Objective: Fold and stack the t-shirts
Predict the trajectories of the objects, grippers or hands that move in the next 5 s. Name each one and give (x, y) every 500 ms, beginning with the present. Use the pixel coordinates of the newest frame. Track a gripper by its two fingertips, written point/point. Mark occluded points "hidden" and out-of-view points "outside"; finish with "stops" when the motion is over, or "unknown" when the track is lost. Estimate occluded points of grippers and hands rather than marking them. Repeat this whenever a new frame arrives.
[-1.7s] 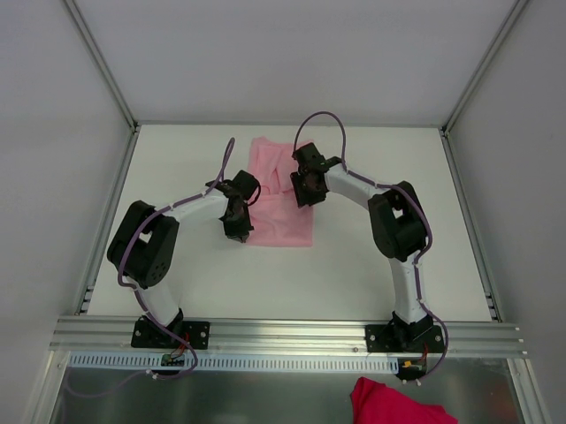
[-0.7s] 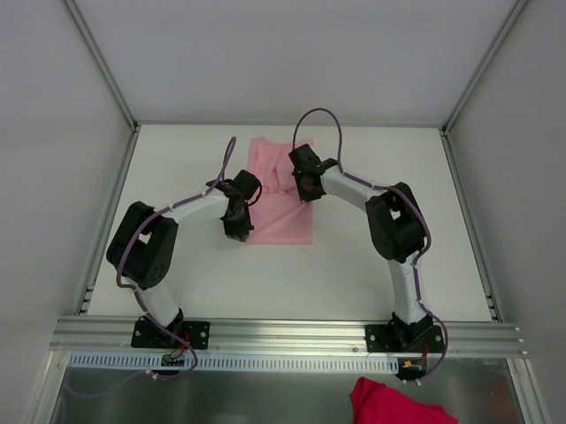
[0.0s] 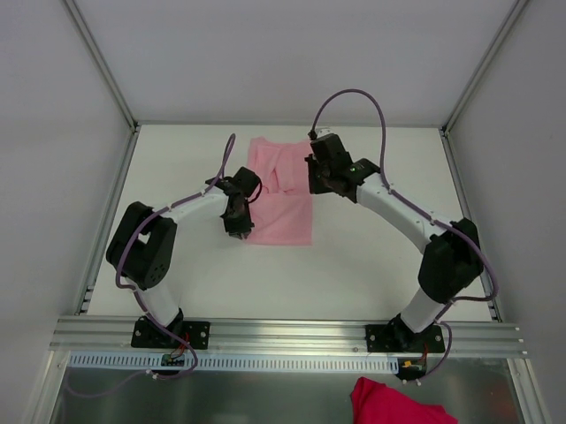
robot's left gripper: (241, 236)/(245, 236) (248, 205)/(267, 202) (252, 207)/(266, 206) (251, 200)/(266, 199) (244, 191)/(268, 189) (225, 186)/(253, 180) (227, 238)/(252, 229) (228, 240)/(252, 231) (229, 237)/(251, 229) (232, 234)/(252, 226) (238, 234)/(247, 231)
robot's right gripper: (312, 186)/(312, 186) (309, 249)/(309, 249) (306, 252)/(306, 252) (308, 251)/(308, 251) (309, 259)/(309, 259) (309, 257)/(314, 255) (306, 232)/(328, 231) (297, 234)/(317, 235) (296, 241)/(315, 243) (292, 240)/(311, 242) (294, 239)/(304, 241)

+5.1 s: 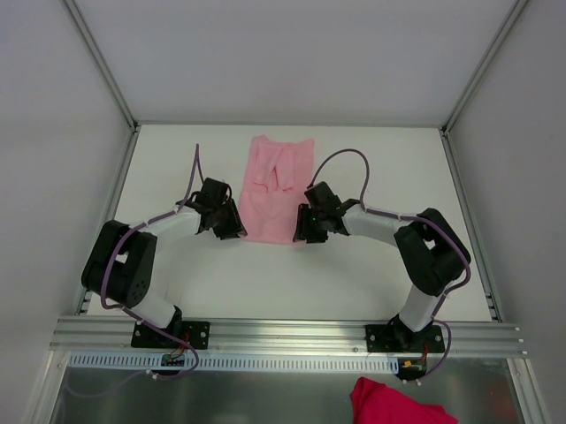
pink t-shirt: (277, 192) (277, 196) (279, 217) (278, 221) (279, 219) (277, 216) (274, 235) (275, 243) (277, 241) (279, 237) (283, 227)
robot's left gripper: (239, 234)/(245, 232) (240, 234)/(241, 234) (236, 247)/(237, 247) (234, 259)/(235, 258) (240, 231)/(241, 231) (235, 233)/(236, 233) (228, 270)/(229, 270) (226, 266)/(227, 265) (233, 247)/(234, 247) (243, 225)/(244, 225) (256, 208)/(257, 207)
robot's right gripper: (294, 240)/(303, 241) (302, 242)/(302, 242) (308, 260)/(308, 260) (314, 269)/(314, 269) (309, 249)/(309, 249) (309, 239)/(310, 239) (307, 269)/(307, 269) (308, 277)/(308, 277) (307, 264)/(307, 264) (311, 246)/(311, 246) (316, 222)/(316, 222)

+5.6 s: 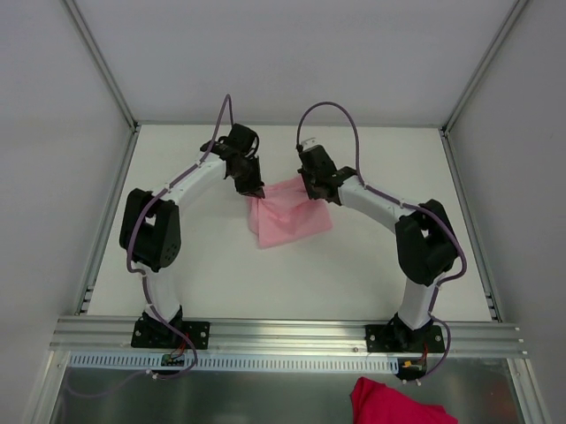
pink t-shirt: (288, 212) (288, 192) (282, 187) (282, 187) (282, 187) (282, 187) (282, 188) (282, 190) (267, 183) (262, 180) (262, 180)
robot's left gripper: (262, 196)/(263, 196) (259, 191)/(260, 190) (237, 186)/(265, 178) (254, 151)/(281, 142) (255, 169)/(279, 163) (257, 170)/(277, 165) (272, 181)/(282, 178) (272, 184)/(272, 184) (237, 167)/(259, 160) (233, 155)/(260, 147) (259, 155)/(282, 148)
robot's right gripper: (315, 189)/(315, 189) (302, 160)/(302, 160) (294, 161)/(321, 153) (341, 150)/(374, 147) (365, 196)/(396, 192) (365, 203)/(396, 199) (362, 204)/(392, 199) (357, 212)/(386, 207) (352, 216)/(381, 209) (351, 220)/(379, 212) (350, 221)/(378, 213)

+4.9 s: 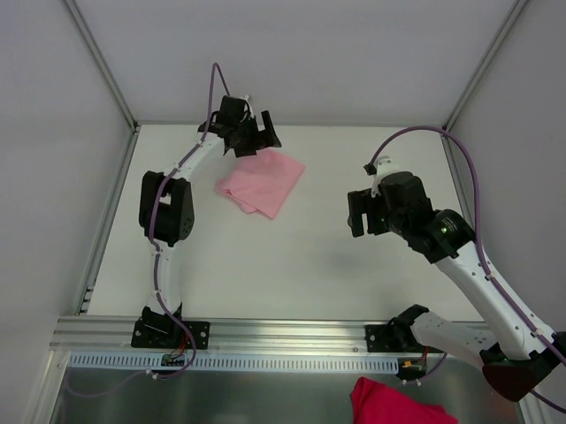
pink t-shirt: (262, 180) (262, 180) (273, 224) (247, 279) (247, 279) (247, 279) (247, 279) (247, 279) (247, 279) (247, 279) (253, 275)
robot's left gripper: (257, 153)/(281, 145) (269, 177)/(290, 169) (288, 222)/(312, 217) (253, 273)/(283, 275) (259, 237)/(290, 241) (253, 242)/(284, 244) (252, 251)/(282, 254) (268, 230)/(297, 235) (258, 215)/(285, 217) (271, 249)/(272, 249) (275, 254)/(275, 254)
robot's right gripper: (350, 220)/(378, 213) (351, 225)/(379, 217) (347, 207)/(376, 198) (325, 203)/(351, 194) (329, 209)/(354, 201) (335, 213)/(362, 204) (340, 214)/(367, 205) (338, 214)/(365, 205) (337, 216)/(363, 208) stops

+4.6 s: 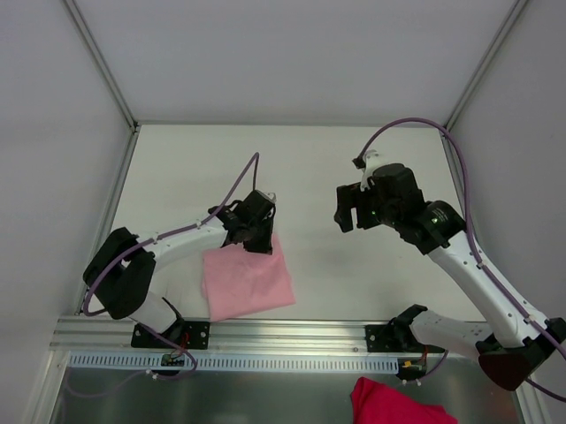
pink t-shirt: (247, 279) (255, 274) (260, 269) (260, 269) (260, 264) (259, 255) (259, 248) stops
robot's left gripper: (271, 251)/(272, 251) (279, 249)/(280, 249) (300, 224)/(300, 224) (269, 225)/(270, 225) (253, 247)/(253, 247) (255, 228)/(256, 228) (245, 201)/(245, 201) (231, 217)/(232, 217) (227, 227)/(228, 226) (228, 208)/(229, 207) (200, 214)/(231, 204)
robot's right gripper: (336, 217)/(363, 208) (339, 219)/(366, 211) (341, 222)/(368, 214) (341, 222)/(367, 214) (344, 225)/(370, 216) (349, 229)/(376, 220) (347, 232)/(374, 224) (348, 232)/(375, 224) (355, 234)/(382, 226) (356, 238)/(383, 230) (349, 239)/(381, 230)

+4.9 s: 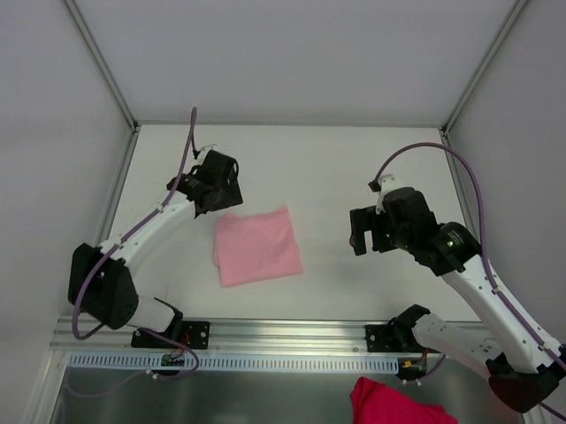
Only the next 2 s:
robot's left gripper: (212, 204)/(234, 199) (193, 244)/(223, 230) (183, 254)/(211, 236) (172, 256)/(198, 236) (174, 257)/(199, 236)
robot's right gripper: (352, 240)/(384, 232) (339, 234)/(370, 226) (344, 231)/(376, 224) (353, 227)/(385, 222) (353, 227)/(385, 222)

